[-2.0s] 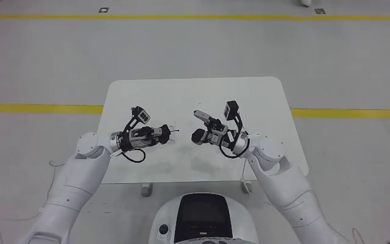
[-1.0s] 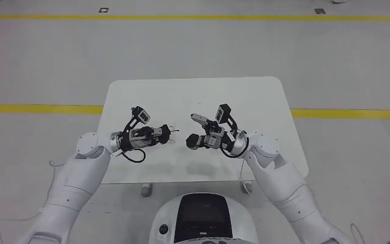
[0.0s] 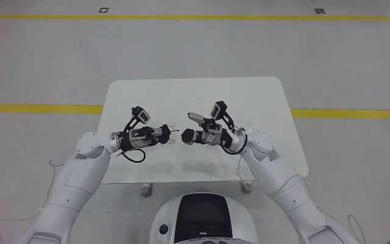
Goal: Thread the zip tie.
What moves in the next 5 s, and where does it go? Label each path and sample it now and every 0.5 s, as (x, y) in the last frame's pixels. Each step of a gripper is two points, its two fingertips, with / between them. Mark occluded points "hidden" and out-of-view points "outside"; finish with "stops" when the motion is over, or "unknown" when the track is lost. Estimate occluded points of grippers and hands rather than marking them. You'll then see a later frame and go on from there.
robot's left gripper: (170, 132)/(170, 132) (170, 132)/(170, 132) (170, 132)/(170, 132) (170, 132)/(170, 132) (171, 132)/(170, 131) (174, 139)/(162, 122) (175, 137)/(165, 123) (174, 136)/(166, 124) (174, 134)/(167, 125) (173, 134)/(169, 127) (174, 135)/(171, 130)
robot's right gripper: (191, 112)/(183, 137) (181, 125)/(179, 133) (178, 127)/(177, 130) (177, 129)/(177, 130) (178, 130)/(178, 130) (179, 127)/(179, 128) (178, 127)/(178, 127) (176, 126)/(176, 127) (175, 129)/(175, 129) (175, 132)/(175, 132) (175, 133)/(175, 134)

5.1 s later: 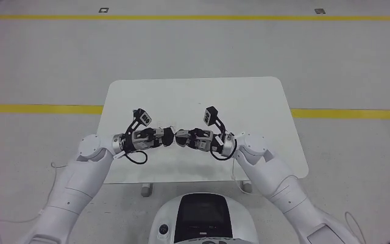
black zip tie: (163, 134) (163, 135) (163, 135) (163, 135) (141, 126) (118, 116) (113, 114) stops
robot's left gripper: (174, 135)/(172, 131) (174, 134)/(174, 134) (172, 134)/(172, 134) (173, 134)/(172, 134) (147, 119)/(147, 119) (126, 111)/(125, 111) (122, 109)/(122, 109) stops
robot's right gripper: (175, 134)/(175, 134) (175, 134)/(175, 135) (180, 126)/(178, 137) (191, 118)/(186, 142) (191, 118)/(186, 142) (191, 118)/(186, 142) (191, 118)/(186, 142) (171, 120)/(180, 139) (158, 117)/(177, 131) (157, 118)/(177, 131) (155, 124)/(183, 130)

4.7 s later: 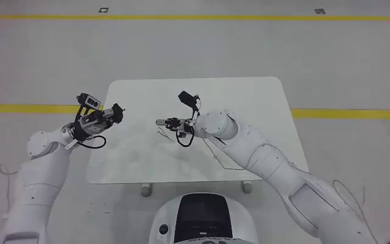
clear plastic tray with zip ties: (166, 132) (166, 132) (166, 133) (167, 133) (169, 133) (169, 133) (170, 134) (172, 136) (173, 136) stops
robot's right gripper: (155, 121)/(180, 131) (154, 124)/(182, 131) (154, 127)/(182, 132) (152, 130)/(180, 136) (145, 128)/(171, 135) (142, 126)/(169, 130) (145, 127)/(173, 128) (145, 131)/(173, 131) (146, 133)/(173, 133) (145, 132)/(173, 131) (147, 134)/(176, 134)

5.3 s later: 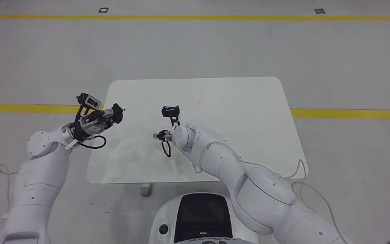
clear plastic tray with zip ties: (175, 138) (178, 140) (178, 140) (178, 141) (178, 142) (178, 142) (178, 142) (178, 142) (178, 142) (178, 144) (178, 146)
robot's right gripper: (151, 135)/(180, 135) (157, 134)/(185, 135) (153, 132)/(181, 133) (153, 139)/(181, 141) (150, 136)/(179, 137) (149, 134)/(177, 132) (146, 139)/(174, 132) (155, 140)/(182, 130) (167, 139)/(177, 135) (171, 143)/(179, 140) (172, 145)/(180, 142)

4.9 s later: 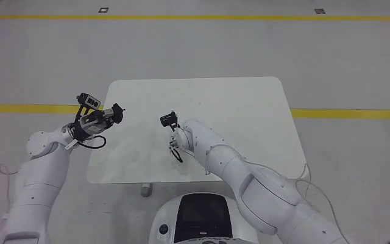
black zip tie: (176, 145) (176, 146) (176, 146) (176, 146) (176, 146) (176, 146) (175, 145) (175, 144) (174, 142) (172, 139) (167, 130)
robot's right gripper: (172, 144)/(180, 141) (170, 150)/(181, 144) (170, 151)/(180, 146) (173, 149)/(180, 145) (174, 150)/(179, 147) (174, 149)/(179, 147) (178, 149)/(178, 149) (176, 145)/(176, 145) (175, 141)/(175, 141) (172, 138)/(173, 138) (168, 133)/(169, 133)

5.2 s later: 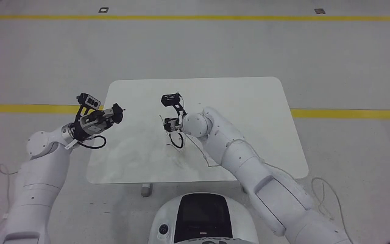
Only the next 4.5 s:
black zip tie: (113, 114) (113, 114) (113, 114) (120, 117) (132, 121) (137, 122) (139, 124) stops
black zip tie: (164, 125) (166, 117) (167, 111) (162, 107) (156, 102) (154, 103) (152, 108) (152, 111) stops
robot's left gripper: (122, 109)/(122, 109) (122, 109)/(122, 109) (122, 109)/(122, 109) (125, 109)/(125, 109) (145, 116)/(144, 116) (147, 119)/(147, 118) stops
robot's right gripper: (163, 125)/(164, 125) (164, 125)/(164, 125) (166, 111)/(166, 111) (165, 107)/(165, 107) (153, 103)/(154, 103) (153, 106)/(153, 106) (153, 107)/(153, 107) (152, 110)/(152, 109) (151, 111)/(152, 111) (148, 110)/(149, 110)

